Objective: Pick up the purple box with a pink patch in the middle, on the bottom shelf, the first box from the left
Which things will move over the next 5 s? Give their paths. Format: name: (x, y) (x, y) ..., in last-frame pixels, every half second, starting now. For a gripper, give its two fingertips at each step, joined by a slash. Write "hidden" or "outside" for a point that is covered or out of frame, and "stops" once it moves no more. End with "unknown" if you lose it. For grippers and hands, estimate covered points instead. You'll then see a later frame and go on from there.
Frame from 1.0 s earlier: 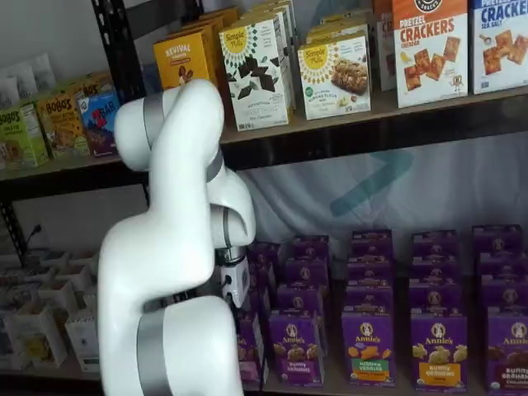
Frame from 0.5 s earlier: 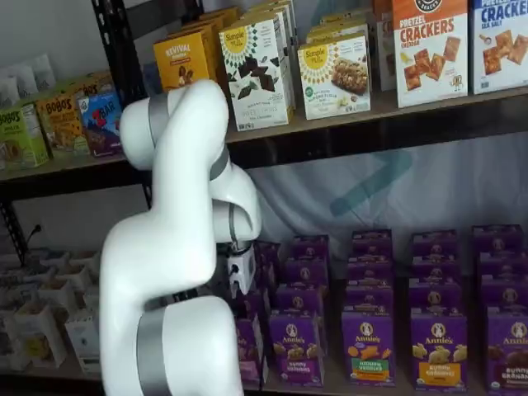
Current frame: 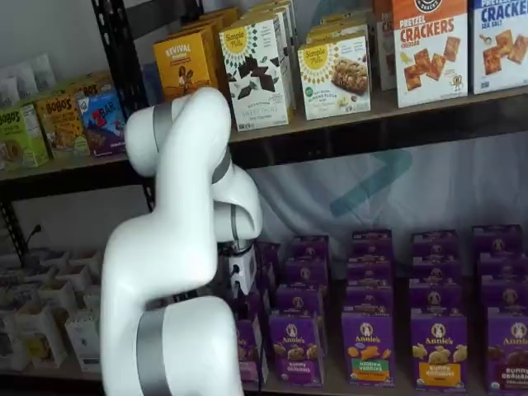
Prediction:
gripper: (244, 315)/(253, 291) (245, 319)/(253, 295) (243, 327)/(252, 303) (244, 333)/(253, 309) (244, 340)/(253, 316) (242, 342)/(251, 318) (242, 341)/(248, 323) (242, 341)/(248, 324) stops

